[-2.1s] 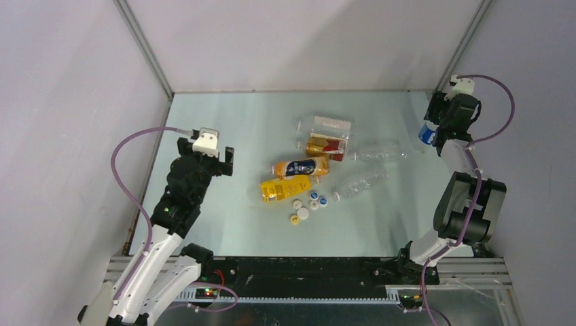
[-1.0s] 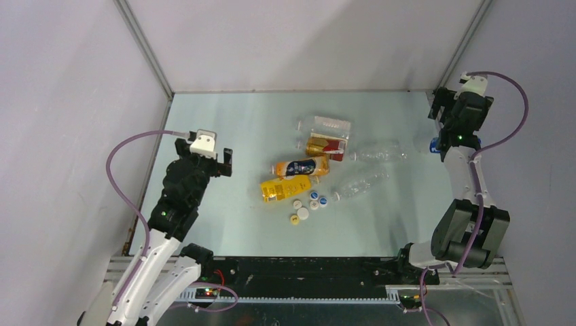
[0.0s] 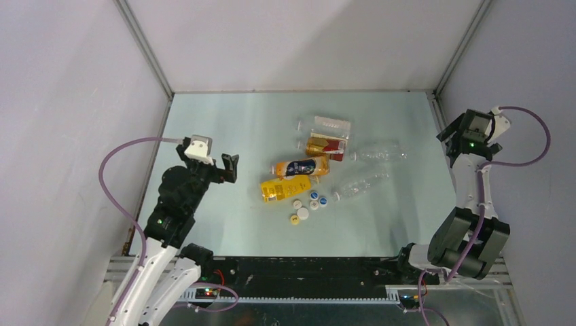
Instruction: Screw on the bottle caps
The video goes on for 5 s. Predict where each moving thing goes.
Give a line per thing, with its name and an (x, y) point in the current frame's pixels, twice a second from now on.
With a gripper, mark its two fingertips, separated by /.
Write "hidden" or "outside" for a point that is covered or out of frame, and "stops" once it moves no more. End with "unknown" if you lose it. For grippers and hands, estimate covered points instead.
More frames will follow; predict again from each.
blue-label water bottle: hidden (462, 186) (480, 221) (478, 218) (477, 218) (476, 219) (476, 221) (476, 222) (468, 199) (456, 177) (438, 156)
robot's right gripper: (450, 138)/(471, 159) (461, 166)/(481, 186) (460, 179)/(483, 186) (461, 180)/(478, 179) (465, 184)/(478, 180) (467, 187)/(478, 183) (469, 193)/(479, 190) (471, 193)/(478, 191) (452, 164)/(460, 162) (443, 137)/(452, 137) (444, 133)/(452, 136)

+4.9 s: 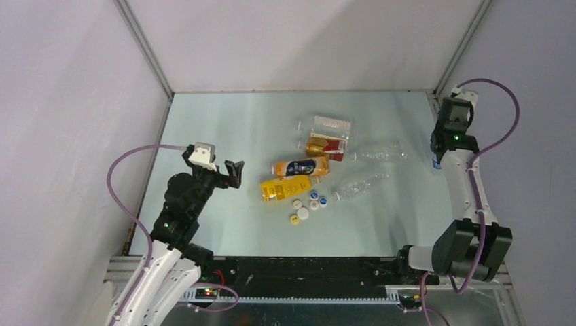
blue-label water bottle: (439, 158) (433, 149) (434, 149) (433, 148) (433, 146) (433, 134) (422, 117) (422, 118) (424, 116) (371, 83) (297, 125)
robot's left gripper: (216, 155)/(243, 161) (219, 157)/(245, 163) (219, 157)/(245, 163) (219, 157)/(245, 163) (219, 157)/(245, 164) (220, 158)/(246, 164) (222, 159)/(247, 166) (224, 163)/(249, 169) (222, 157)/(247, 158) (231, 121)/(254, 117) (248, 106)/(265, 99)
robot's right gripper: (444, 135)/(453, 138) (442, 128)/(450, 131) (442, 128)/(450, 131) (443, 129)/(451, 132) (438, 130)/(455, 137) (438, 126)/(459, 135) (427, 124)/(445, 133) (418, 119)/(434, 128) (418, 126)/(427, 131) (376, 98)/(386, 99) (299, 147)/(307, 140)

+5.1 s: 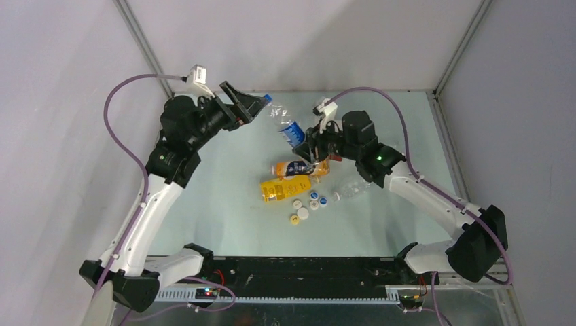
blue-label water bottle: (290, 130) (265, 128) (240, 122) (223, 128) (217, 138) stops
robot's left gripper: (249, 107)/(266, 100) (256, 105)/(260, 103) (223, 96)/(229, 95) (208, 102)/(214, 101) (205, 116)/(211, 115) (203, 118)/(213, 115) (200, 119)/(216, 115) (197, 121)/(220, 114) (195, 123)/(220, 116) (184, 135)/(212, 128) (174, 165)/(204, 161)
robot's right gripper: (294, 148)/(302, 141) (282, 151)/(290, 141) (315, 141)/(337, 128) (370, 143)/(399, 136) (379, 152)/(410, 146) (379, 152)/(410, 146) (377, 153)/(407, 146) (375, 153)/(405, 146) (375, 153)/(405, 145) (371, 152)/(399, 146) (362, 155)/(388, 156)

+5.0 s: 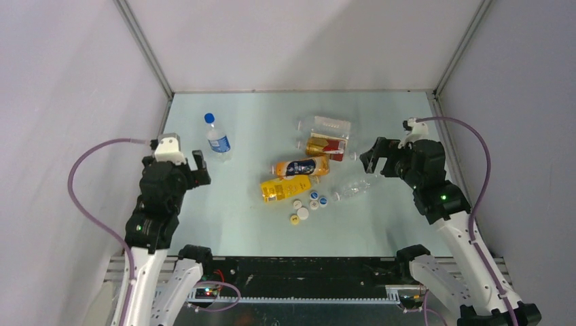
robot's left gripper: (173, 166)/(204, 162) (186, 182)/(215, 184) (217, 168)/(243, 177) (209, 168)/(237, 172) (202, 173)/(231, 176) (202, 174)/(230, 177) (204, 176)/(232, 179) (214, 174)/(241, 180) (253, 162)/(275, 176) (272, 174)/(290, 191) (276, 175)/(293, 192)
robot's right gripper: (362, 155)/(388, 156) (356, 167)/(378, 173) (337, 188)/(360, 189) (296, 212)/(315, 205) (291, 222)/(304, 219) (289, 220)/(300, 218) (289, 217)/(299, 215) (292, 213)/(299, 212) (337, 185)/(344, 185) (370, 176)/(377, 177) (368, 177)/(375, 178)

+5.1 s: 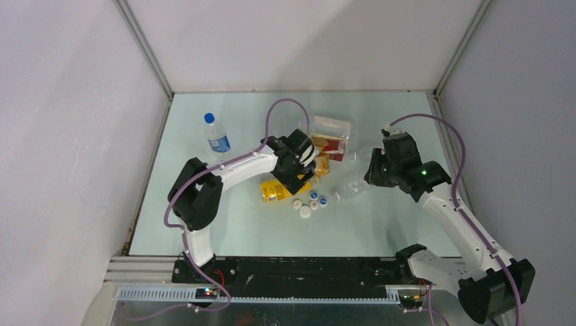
yellow bottle: (287, 187) (281, 193) (272, 202) (268, 210) (269, 211) (271, 197) (273, 185) (277, 190) (280, 194) stops
yellow cap: hidden hidden hidden (364, 184) (362, 184) hidden hidden hidden hidden (319, 193) (315, 194)
robot's left gripper: (277, 175)/(294, 192) (282, 178)/(295, 194) (268, 193)/(282, 207) (261, 201)/(280, 215) (267, 201)/(284, 216) (269, 193)/(283, 204) (273, 168)/(286, 182) (284, 172)/(291, 191) (288, 179)/(292, 200) (288, 187)/(289, 208) (286, 189)/(286, 209)
robot's right gripper: (368, 177)/(374, 178) (367, 178)/(374, 179) (366, 178)/(372, 178) (362, 179)/(368, 179) (360, 180)/(367, 180) (356, 179)/(362, 178) (343, 169)/(348, 166) (328, 177)/(330, 169) (320, 191)/(319, 183) (318, 196)/(316, 187) (314, 198)/(312, 189)

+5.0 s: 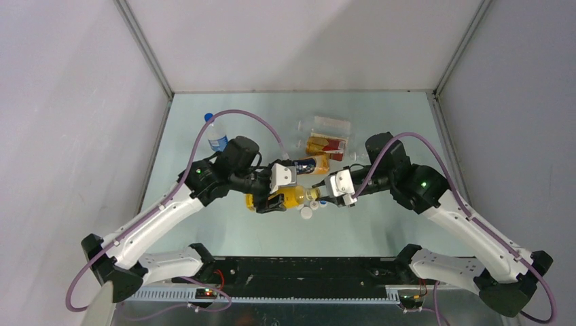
yellow bottle: (280, 198) (275, 202) (279, 204) (284, 198) (290, 190) (292, 182) (292, 178) (290, 177) (288, 179) (285, 183) (281, 186)
yellow cap: (315, 194) (311, 198) (312, 197) (310, 188) (307, 177) (305, 168) (303, 161) (301, 162) (299, 165) stops
robot's left gripper: (286, 189)/(286, 209) (284, 193)/(283, 213) (287, 195)/(286, 215) (290, 195)/(291, 214) (294, 185)/(297, 205) (293, 174)/(301, 192) (292, 167)/(303, 183) (290, 168)/(302, 183) (288, 168)/(300, 184) (286, 177)/(295, 194) (284, 180)/(292, 197)
robot's right gripper: (315, 197)/(312, 188) (312, 202)/(309, 194) (311, 203)/(308, 194) (310, 198)/(307, 189) (305, 187)/(303, 178) (303, 171)/(304, 163) (301, 161)/(304, 155) (299, 163)/(303, 158) (295, 167)/(299, 161) (301, 172)/(304, 165) (303, 176)/(305, 170)

